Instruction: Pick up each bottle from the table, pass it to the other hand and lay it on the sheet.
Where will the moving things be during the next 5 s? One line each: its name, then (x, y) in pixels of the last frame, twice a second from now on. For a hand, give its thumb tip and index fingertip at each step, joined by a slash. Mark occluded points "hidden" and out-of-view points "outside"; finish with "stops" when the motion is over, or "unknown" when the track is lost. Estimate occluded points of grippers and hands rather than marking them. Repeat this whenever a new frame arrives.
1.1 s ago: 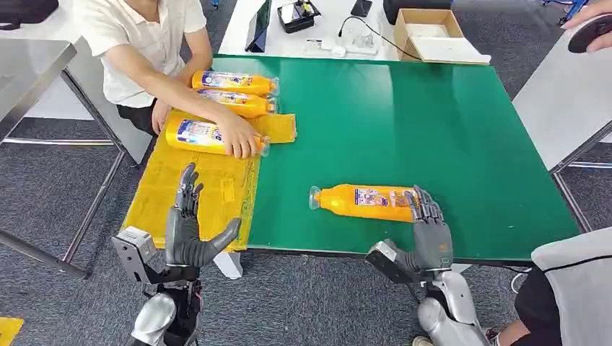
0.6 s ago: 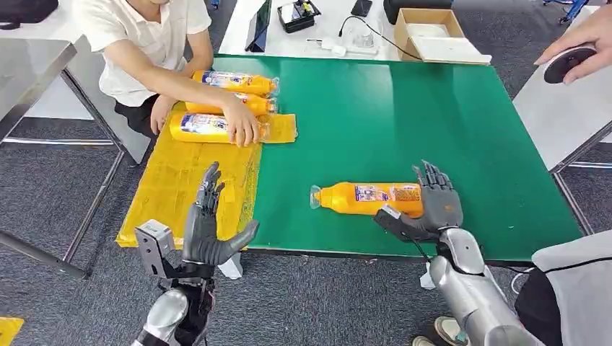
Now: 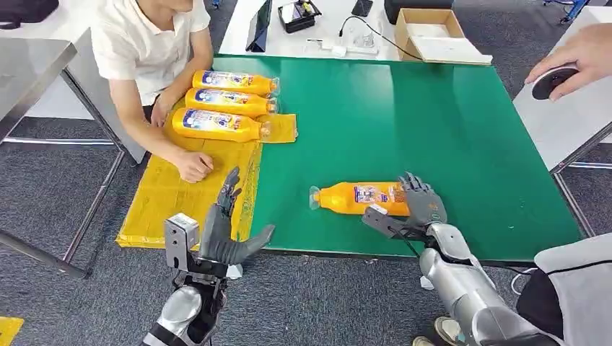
orange juice bottle: (372, 198) (371, 198) (369, 198) (363, 199) (336, 199) (288, 208) (265, 212) (257, 210) (249, 204) (216, 187) (184, 170)
black and white handheld device: (556, 81) (544, 102) (552, 122) hidden hidden hidden hidden hidden hidden hidden (577, 124)
left robot hand: (273, 227)/(236, 168) (280, 228)/(248, 169) (288, 228)/(258, 168) (285, 227)/(257, 169) (260, 226)/(220, 174) (272, 240)/(233, 190) (280, 232)/(247, 181) (280, 222)/(255, 178) (272, 214)/(252, 179) (240, 200)/(210, 163) (208, 185)/(168, 148)
right robot hand: (393, 215)/(401, 178) (392, 214)/(399, 179) (392, 211)/(398, 183) (388, 214)/(394, 188) (354, 236)/(364, 198) (313, 246)/(321, 201) (295, 249)/(300, 201) (286, 258)/(290, 199) (291, 268)/(296, 196) (344, 256)/(349, 187) (397, 244)/(401, 178)
human hand (person in white shirt) on the left: (209, 160)/(210, 170) (211, 163)/(211, 173) (211, 163)/(211, 174) (212, 165)/(211, 174) (213, 164)/(211, 173) (212, 164)/(209, 173) (203, 160)/(197, 169) (189, 161)/(183, 171) (175, 164)/(170, 175) (169, 154)/(163, 167) (163, 145)/(156, 159)
human hand with red bracelet: (551, 98)/(526, 81) (540, 116)/(523, 99) (551, 137)/(531, 125) outside outside outside outside outside outside outside (572, 82)/(547, 93)

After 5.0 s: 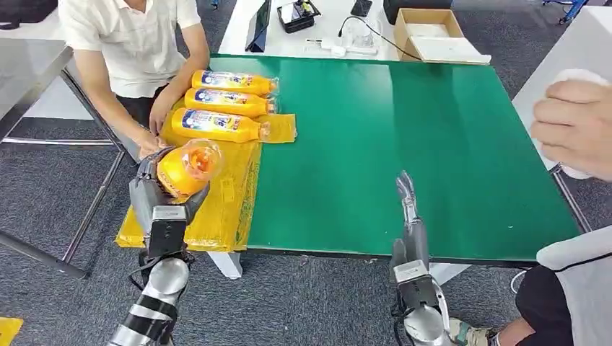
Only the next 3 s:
orange juice bottle: (184, 170) (204, 182) (217, 200) (222, 192) (226, 193) (230, 194) (232, 195)
black and white handheld device: (577, 124) (531, 159) (534, 178) hidden hidden hidden hidden
left robot hand: (208, 185)/(168, 148) (206, 189)/(212, 158) (222, 206)/(233, 179) (227, 201)/(238, 169) (243, 202)/(236, 164) (259, 204)/(234, 160) (269, 205)/(232, 157)
right robot hand: (397, 244)/(401, 178) (394, 247)/(395, 179) (385, 244)/(384, 174) (382, 244)/(380, 178) (404, 245)/(413, 185) (427, 246)/(446, 192) (441, 247)/(466, 196)
human hand (person in white shirt) on the left: (163, 145)/(156, 159) (166, 148)/(160, 164) (167, 147)/(162, 166) (167, 149)/(163, 167) (181, 106)/(179, 122) (195, 64)/(196, 78) (203, 38)/(207, 51)
human hand (person in white shirt) on the right: (164, 118)/(158, 134) (144, 36)/(140, 46) (179, 14)/(173, 23) (187, 0)/(182, 2) (190, 14)/(183, 19) (193, 29)/(184, 36) (194, 37)/(185, 46)
human hand with red bracelet: (572, 82)/(547, 93) (510, 117)/(491, 122) (500, 143)/(480, 151) (564, 113)/(548, 121) outside outside outside

